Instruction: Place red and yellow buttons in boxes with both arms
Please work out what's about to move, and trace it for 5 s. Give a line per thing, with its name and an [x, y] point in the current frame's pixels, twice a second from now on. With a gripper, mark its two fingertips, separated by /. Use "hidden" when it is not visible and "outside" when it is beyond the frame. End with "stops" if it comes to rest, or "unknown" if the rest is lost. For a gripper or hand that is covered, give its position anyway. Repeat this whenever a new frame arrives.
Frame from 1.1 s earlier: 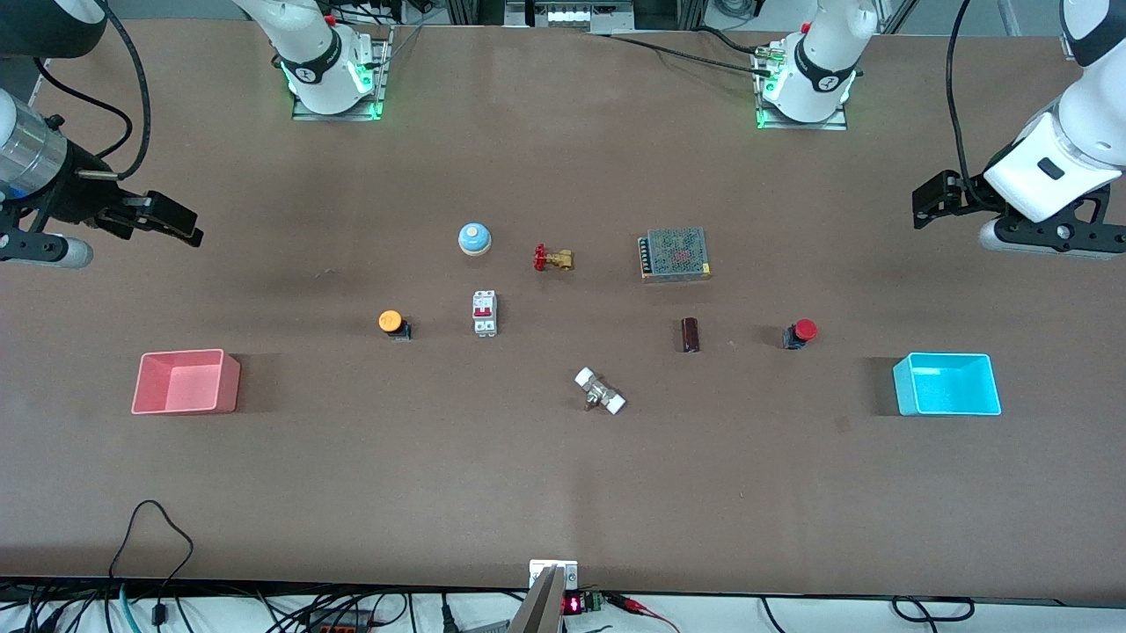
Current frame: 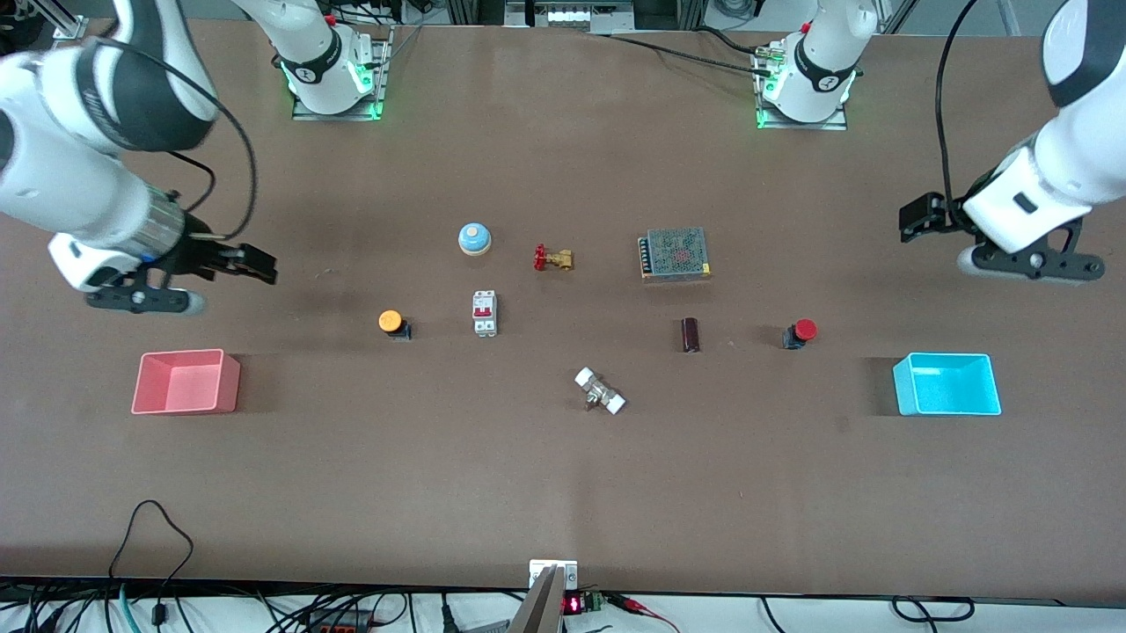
red button: [800, 334] [800, 334] [800, 334] [800, 334] [800, 334] [814, 344] [901, 365] [946, 376] [957, 381] [942, 381] [934, 383]
robot's left gripper: [905, 236]/[973, 244] [860, 295]/[921, 303] [806, 326]/[857, 334] [778, 333]/[824, 339] [777, 338]/[810, 342] [794, 348]/[812, 350] [882, 364]/[904, 364] [932, 381]/[952, 380] [941, 383]/[961, 381] [929, 385]/[948, 384] [919, 387]/[955, 384]
robot's right gripper: [215, 276]/[272, 279] [285, 293]/[336, 292] [332, 311]/[381, 308] [349, 321]/[396, 318] [361, 321]/[408, 317] [366, 321]/[412, 319] [372, 323]/[417, 320] [372, 326]/[416, 322] [378, 331]/[413, 328] [384, 332]/[408, 330] [387, 333]/[405, 331]

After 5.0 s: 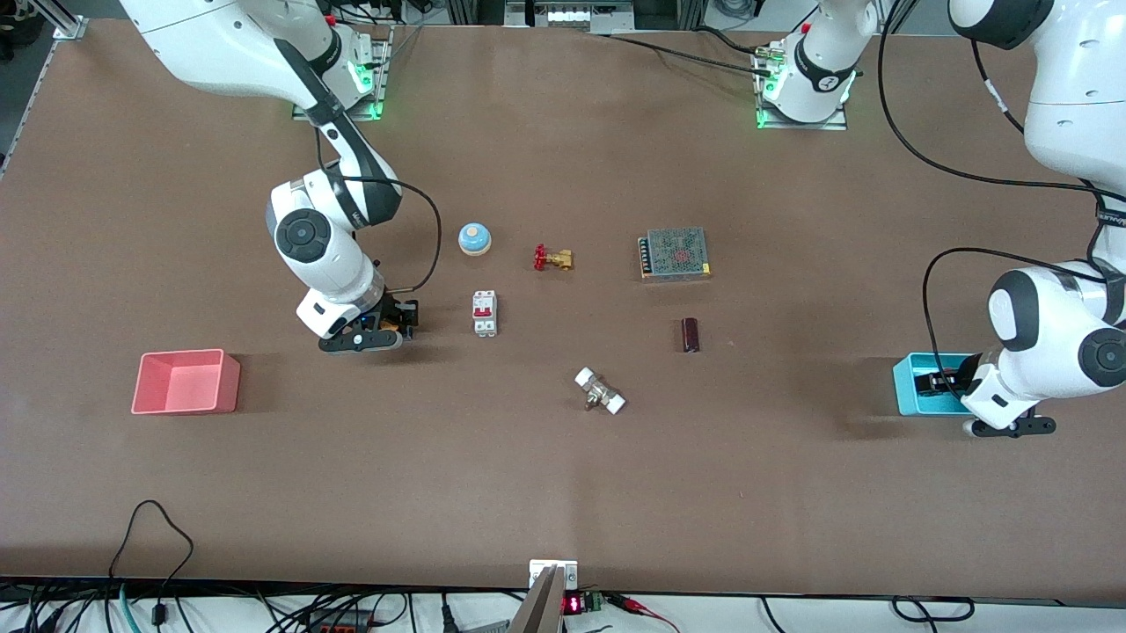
yellow button: [394, 324] [306, 335] [189, 353] [167, 380] [171, 383] [175, 383] stops
robot's left gripper: [919, 387]/[955, 384] [932, 384]/[982, 380] [934, 363]/[991, 363] [898, 299]/[963, 304] [895, 269]/[963, 275] [905, 264]/[974, 270] [910, 235]/[979, 241] [907, 234]/[975, 240] [900, 229]/[969, 237] stops
robot's right gripper: [387, 333]/[405, 331] [299, 342]/[319, 339] [165, 357]/[187, 352] [169, 395]/[189, 389] [170, 392]/[189, 387] [173, 390]/[192, 386] [178, 392]/[197, 387] [169, 393]/[204, 385] [149, 396]/[199, 383] [123, 357]/[182, 350] [132, 271]/[198, 275]

